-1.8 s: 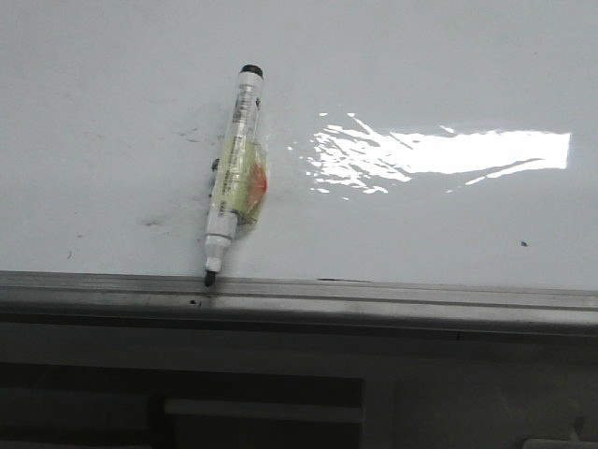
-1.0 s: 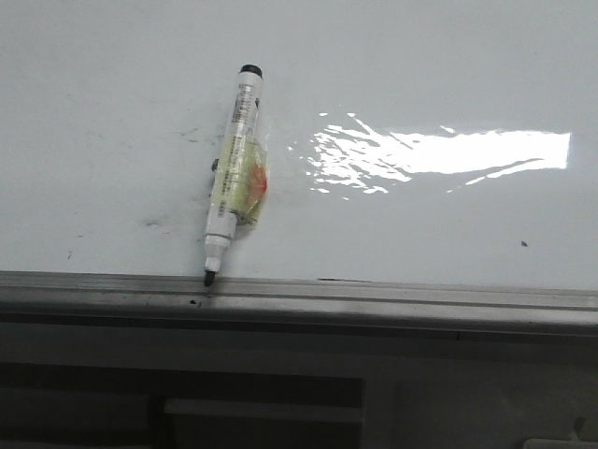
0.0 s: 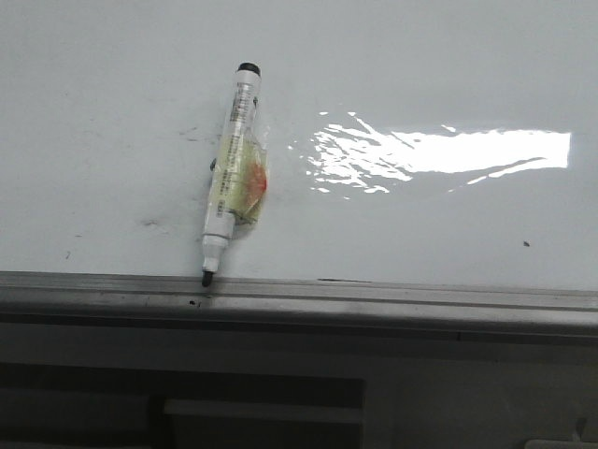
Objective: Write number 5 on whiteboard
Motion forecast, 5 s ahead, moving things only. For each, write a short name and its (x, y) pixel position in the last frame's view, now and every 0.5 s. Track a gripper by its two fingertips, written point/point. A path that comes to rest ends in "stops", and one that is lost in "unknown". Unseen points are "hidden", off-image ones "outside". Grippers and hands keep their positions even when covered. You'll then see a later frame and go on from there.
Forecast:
white marker with taped red magnet: (233, 175) (233, 175) (233, 175) (240, 183) (297, 177) (367, 150) (365, 155) (356, 175) (378, 124) (420, 35) (419, 63)
left gripper: outside outside outside (264, 207)/(245, 113) (286, 237)/(279, 157) (317, 236)/(306, 165) (320, 237)/(309, 166) (330, 230)/(303, 123) (350, 208)/(304, 49) outside outside
right gripper: outside outside outside outside outside outside (397, 135)/(375, 60) (344, 163)/(340, 106) (344, 166)/(338, 105) outside outside

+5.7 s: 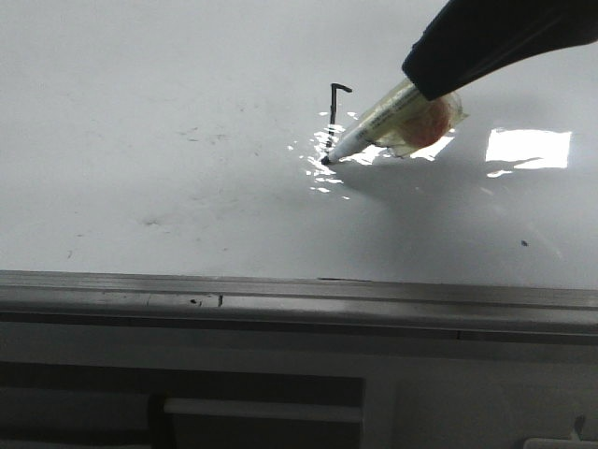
white marker with taped red magnet: (417, 102) (507, 112) (447, 99) (440, 65) (450, 58) (432, 74) (525, 72) (551, 35) hidden (327, 126) (329, 153)
left gripper: outside outside outside outside outside outside outside outside outside (205, 228)/(219, 94) (225, 187)/(239, 119)
right gripper: (419, 86)/(419, 56) (535, 112)/(533, 81) (464, 100)/(461, 71) (451, 65)/(447, 37) (460, 58)/(454, 30) (435, 77)/(430, 49) (544, 80)/(536, 51) (577, 37)/(568, 11) outside (352, 151)/(336, 85) (357, 182)/(335, 110)

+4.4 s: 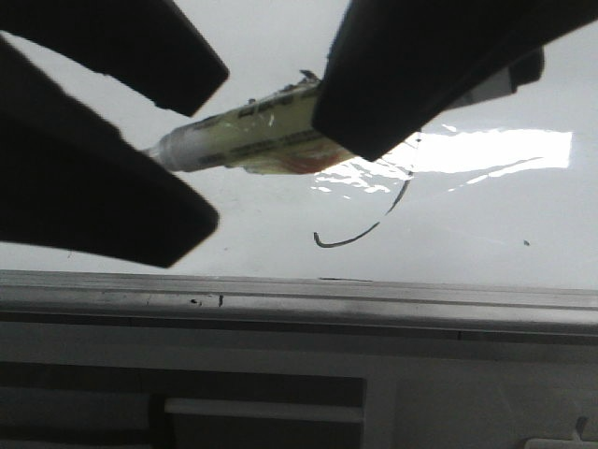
white marker with taped red magnet: (327, 121) (329, 148) (324, 156) (309, 142) (295, 134) (260, 115) (261, 121) (226, 77) (189, 45) (186, 58) (206, 110)
left gripper: (201, 236)/(215, 89) (221, 195)/(235, 114) (220, 151)/(235, 110) (183, 92)/(201, 45) (179, 134)/(191, 50) (226, 267)/(202, 99) (235, 239)/(206, 103) (241, 168)/(201, 78) (231, 105)/(195, 35) (226, 97)/(214, 27) (247, 114)/(248, 46)
right gripper: (350, 145)/(336, 80) (356, 176)/(335, 105) (351, 187)/(327, 111) (333, 171)/(311, 93) (317, 163)/(295, 86) (276, 148)/(247, 76) (276, 151)/(244, 82) outside outside outside outside

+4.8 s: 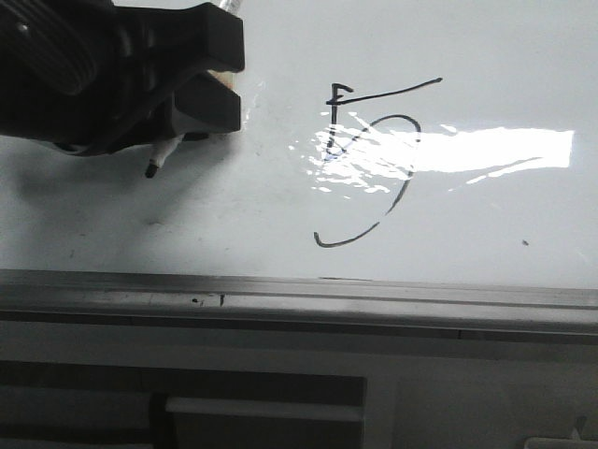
white marker with taped red magnet: (201, 74) (214, 165) (225, 237) stops
left gripper: (236, 114)/(239, 47) (263, 114)/(262, 44) (281, 100)/(256, 52) (264, 45)/(161, 92) outside outside outside outside outside outside outside

